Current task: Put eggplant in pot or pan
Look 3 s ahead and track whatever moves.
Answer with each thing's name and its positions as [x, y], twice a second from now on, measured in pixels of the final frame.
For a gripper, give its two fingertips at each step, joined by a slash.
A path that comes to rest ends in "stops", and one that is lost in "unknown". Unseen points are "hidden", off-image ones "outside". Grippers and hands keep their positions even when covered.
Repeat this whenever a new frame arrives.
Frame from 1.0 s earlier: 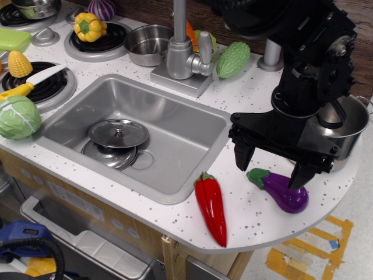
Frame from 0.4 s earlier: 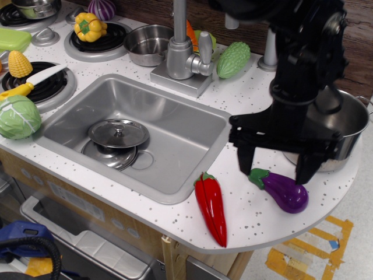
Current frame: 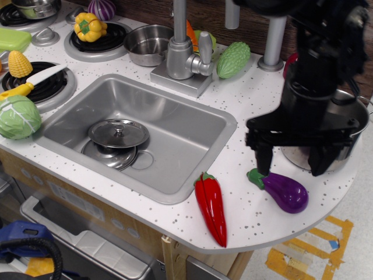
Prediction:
purple toy eggplant: [282, 191] [282, 191] [282, 191] [286, 190] [278, 191] [300, 141] [322, 90]
black robot gripper: [264, 176]/[316, 176] [272, 189]/[320, 189] [273, 202]/[321, 199] [273, 203]/[314, 199] [265, 204]/[304, 201] [287, 151]/[326, 152] [310, 99]/[348, 103]

